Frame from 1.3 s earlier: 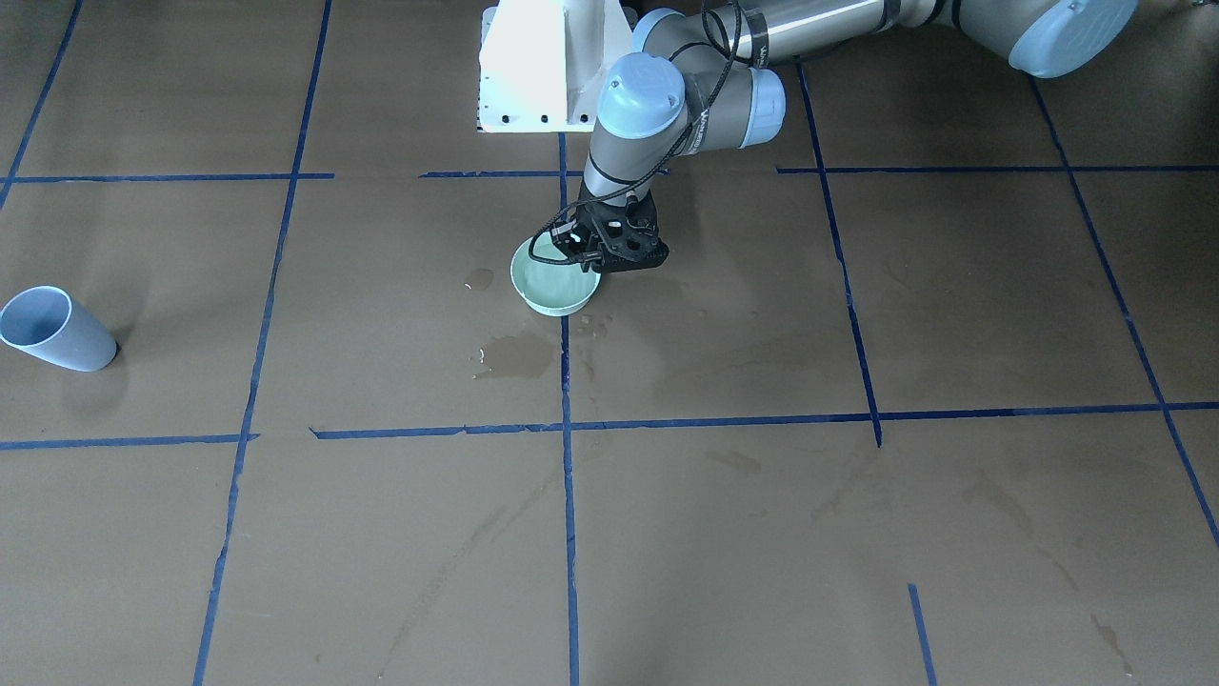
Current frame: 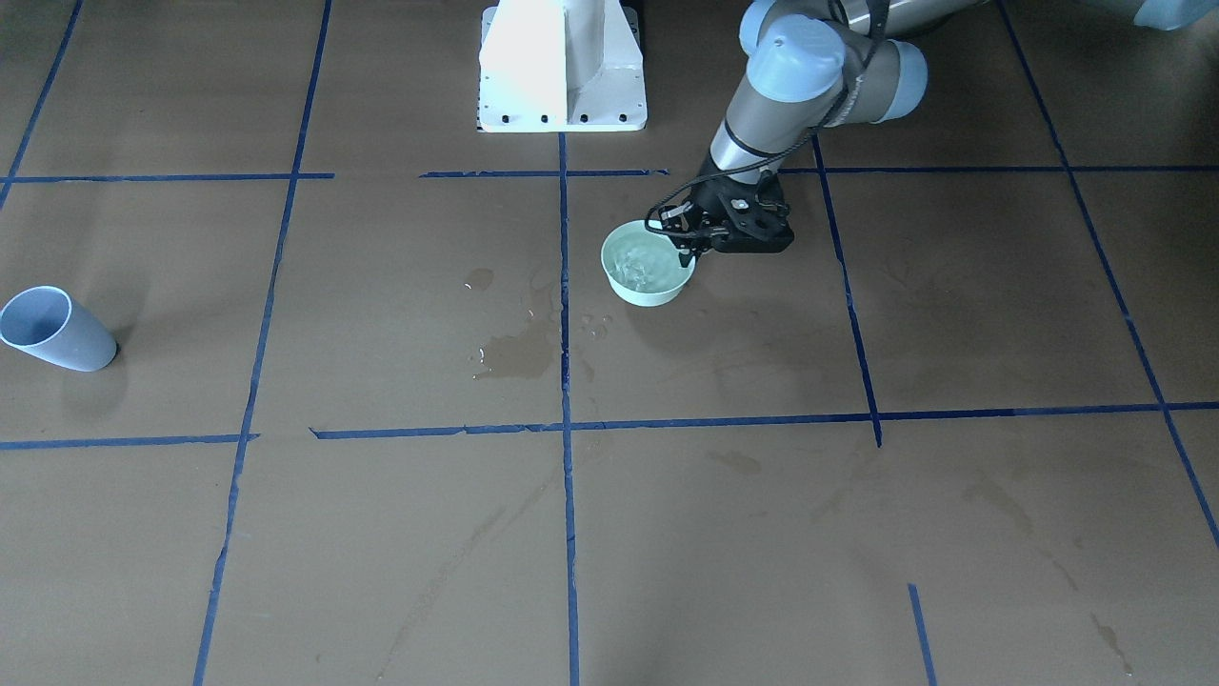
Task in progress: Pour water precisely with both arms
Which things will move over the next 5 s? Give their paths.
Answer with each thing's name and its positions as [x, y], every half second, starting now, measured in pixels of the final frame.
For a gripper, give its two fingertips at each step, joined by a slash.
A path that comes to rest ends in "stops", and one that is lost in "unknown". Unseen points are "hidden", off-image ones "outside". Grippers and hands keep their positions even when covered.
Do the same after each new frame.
pale green bowl: [648, 263] [726, 274] [803, 282] [878, 281] [954, 280] [971, 282] [987, 284] [998, 286] stops
robot's left gripper: [683, 263]/[681, 263] [759, 277]/[757, 277] [847, 284]/[845, 284] [919, 283]/[917, 283] [983, 284]/[981, 284] [1027, 285]/[1026, 285] [1033, 287]/[1031, 286] [1037, 287]/[1030, 287] [1055, 289]/[1022, 286] [1125, 284]/[1066, 276] [1213, 264]/[1144, 254]

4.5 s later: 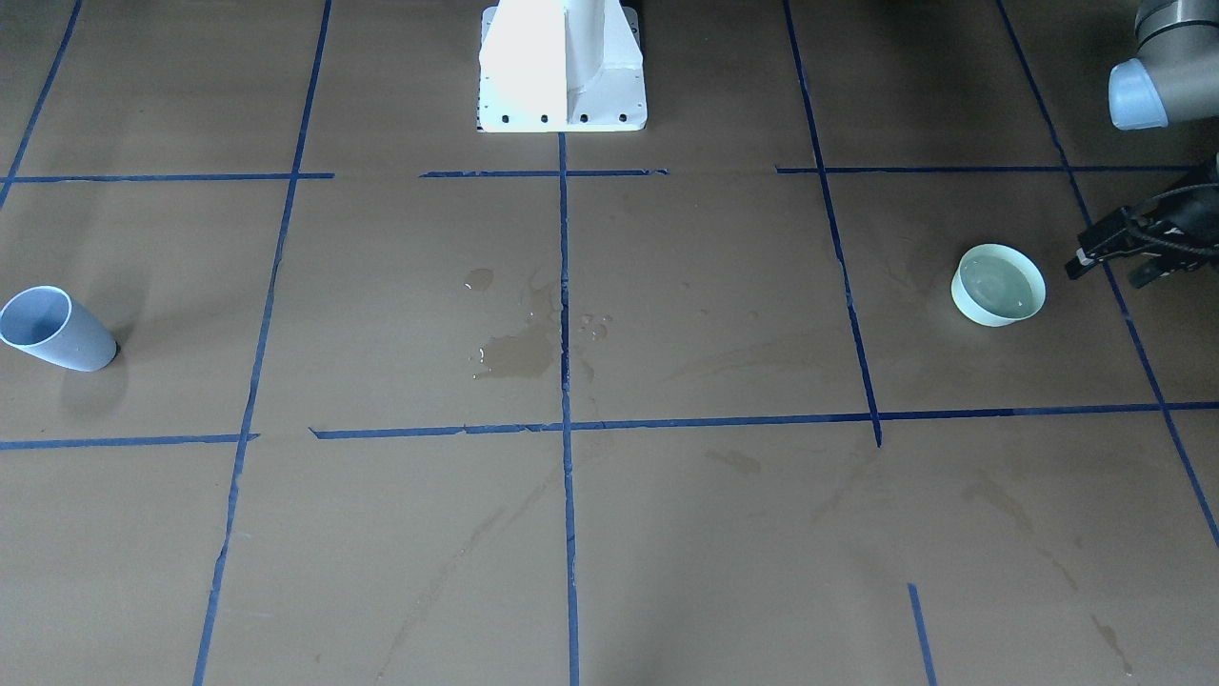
robot's left gripper: [1130, 283]/[1071, 275] outside/[1153, 250] outside outside outside outside outside outside outside outside outside

